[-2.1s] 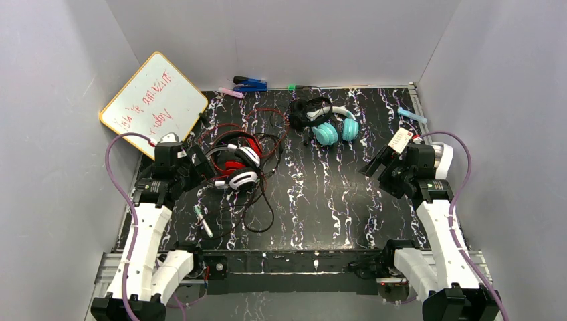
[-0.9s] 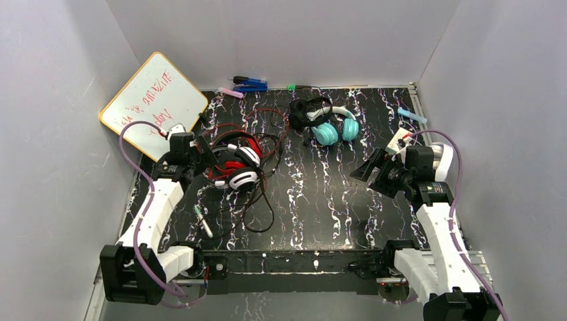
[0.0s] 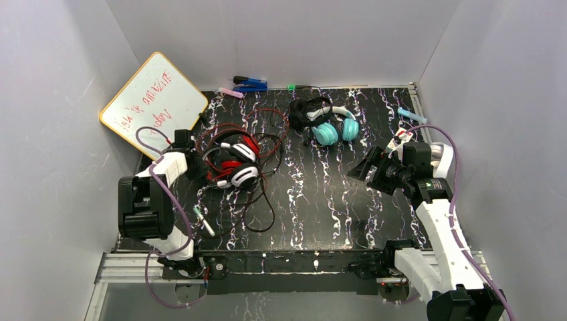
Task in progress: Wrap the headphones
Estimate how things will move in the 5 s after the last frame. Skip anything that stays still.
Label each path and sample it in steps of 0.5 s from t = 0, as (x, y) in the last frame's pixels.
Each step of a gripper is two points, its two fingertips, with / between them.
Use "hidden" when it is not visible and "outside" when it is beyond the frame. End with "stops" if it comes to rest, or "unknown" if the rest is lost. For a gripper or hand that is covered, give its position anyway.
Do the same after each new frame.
white and black headphones: (233, 165) (224, 139) (231, 99) (221, 83) (250, 124) (279, 165) (301, 197) stops
red headphones: (234, 151) (214, 150) stops
robot's left gripper: (202, 178)/(204, 177) (180, 148)/(182, 147) (219, 104)/(220, 103) (207, 59)/(208, 59) (245, 127)/(246, 125) (282, 203)/(284, 202) (267, 208)/(284, 199) (244, 185)/(271, 184) (251, 190)/(272, 193) stops
robot's right gripper: (349, 173)/(367, 183) (349, 166)/(367, 176) (340, 160)/(354, 169) (333, 148)/(340, 151) (348, 153)/(364, 159) (356, 163)/(376, 173) (341, 179)/(357, 187) (340, 182)/(357, 190) (329, 189)/(347, 195) (312, 195)/(333, 197) (317, 192)/(333, 195)

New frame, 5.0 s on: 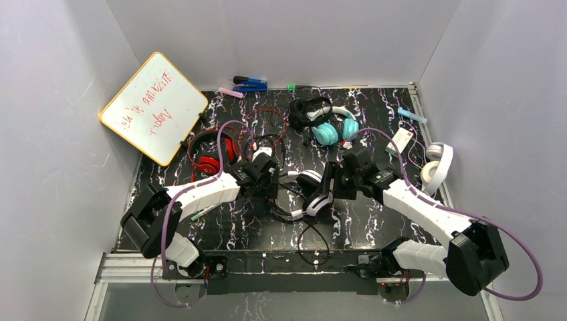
white and black headphones: (302, 196) (305, 194) (303, 194) (296, 188) (289, 162) (291, 136) (297, 129) (304, 126) (311, 124) (318, 128) (321, 122)
robot's left gripper: (253, 190)/(272, 194) (255, 189)/(272, 193) (268, 190)/(270, 191) (260, 185)/(262, 185) (246, 170)/(249, 170) (252, 144)/(255, 144) (262, 143)/(265, 143) (270, 140)/(272, 140) (280, 138)/(282, 137) (290, 149)/(292, 148) (307, 151)/(308, 150)
robot's right gripper: (317, 192)/(333, 195) (323, 191)/(335, 194) (323, 191)/(336, 195) (328, 175)/(347, 176) (341, 177)/(360, 177) (327, 185)/(341, 179) (319, 190)/(325, 176) (319, 197)/(320, 183) (317, 199)/(319, 190) (308, 181)/(308, 181) (290, 193)/(290, 193)

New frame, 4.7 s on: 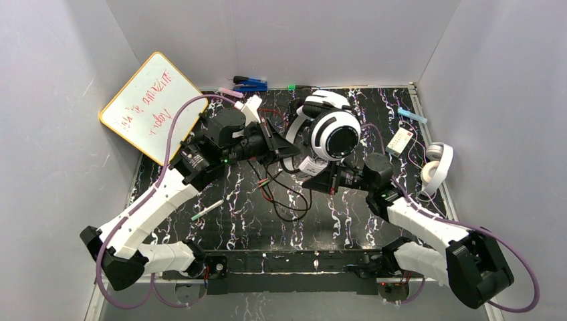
white and black headphones: (322, 131) (320, 114) (299, 102) (275, 116) (282, 127) (295, 119) (305, 113) (305, 142) (310, 197) (303, 219) (283, 205)
robot's left gripper: (299, 152)/(300, 151) (309, 141)/(310, 140) (269, 124)/(271, 123) (224, 125)/(226, 124) (238, 137)/(241, 136) (269, 144)/(271, 143) (298, 139)/(299, 137) (304, 151)/(304, 151) (308, 196)/(309, 197) (275, 191)/(277, 193) (252, 176)/(254, 178)
robot's right gripper: (302, 184)/(302, 184) (283, 200)/(283, 199) (276, 226)/(276, 226) (273, 224)/(273, 224) (282, 214)/(282, 214) (289, 222)/(289, 222) (292, 221)/(292, 221) (293, 206)/(293, 206) (304, 180)/(304, 180) (315, 174)/(315, 174) (313, 178)/(313, 178)

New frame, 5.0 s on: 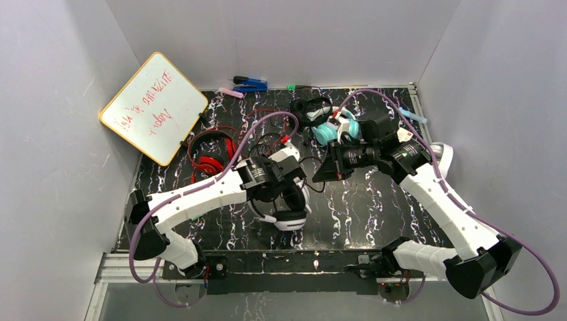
white and black headphones: (282, 204) (275, 185) (281, 161) (283, 153) (286, 140) (291, 131) (295, 127) (299, 121) (304, 112) (308, 104) (309, 105)
robot's left gripper: (250, 174)/(252, 176) (234, 160)/(236, 162) (233, 155)/(236, 155) (241, 155)/(244, 154) (245, 150)/(248, 149) (250, 147)/(253, 147) (254, 141)/(257, 141) (258, 138)/(261, 137) (262, 137)/(265, 136) (267, 125)/(270, 124) (272, 126)/(275, 125)
robot's right gripper: (313, 179)/(313, 179) (313, 187)/(313, 187) (309, 197)/(309, 197) (296, 203)/(296, 203) (300, 210)/(302, 209) (299, 207)/(302, 204) (295, 211)/(302, 196) (291, 211)/(296, 191) (277, 196)/(283, 178) (272, 187)/(276, 176) (269, 176)/(270, 174)

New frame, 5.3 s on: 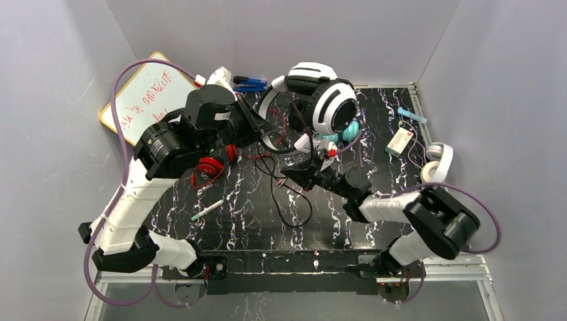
white and black headphones: (310, 106) (295, 128) (292, 157) (288, 189) (277, 196) (277, 187) (283, 171) (285, 153) (282, 137) (285, 131) (288, 128)
robot's left gripper: (270, 128)/(272, 127) (253, 135)/(255, 134) (253, 145)/(256, 145) (263, 175)/(265, 176) (243, 164)/(245, 166) (242, 146)/(243, 148) (243, 144)/(246, 145) (241, 152)/(244, 152) (234, 140)/(237, 140) (234, 133)/(237, 133) (239, 135)/(242, 134)
robot's right gripper: (281, 168)/(281, 168) (305, 176)/(305, 176) (313, 176)/(313, 176) (325, 153)/(325, 153) (321, 163)/(321, 163) (321, 166)/(321, 166) (310, 176)/(310, 176) (288, 194)/(288, 194) (292, 211)/(294, 210) (300, 212)/(302, 210) (300, 213)/(302, 209)

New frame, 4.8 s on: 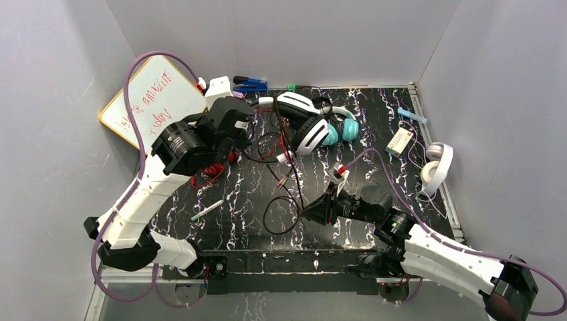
white and black headphones: (287, 127) (290, 129) (293, 128) (293, 127) (292, 127) (295, 136) (291, 159) (286, 183) (282, 202) (275, 196) (276, 190)
robot's left gripper: (238, 134)/(241, 133) (242, 137)/(245, 137) (245, 136)/(248, 136) (245, 136)/(248, 136) (243, 134)/(246, 133) (256, 141)/(259, 141) (269, 156)/(271, 156) (263, 175)/(266, 177) (257, 170)/(258, 172) (256, 155)/(257, 158) (252, 142)/(254, 144)
robot's right gripper: (300, 212)/(302, 209) (299, 221)/(307, 201) (299, 208)/(306, 194) (305, 197)/(305, 197) (320, 194)/(320, 194) (309, 199)/(309, 199) (313, 179)/(313, 179) (315, 168)/(315, 168) (318, 180)/(318, 180) stops

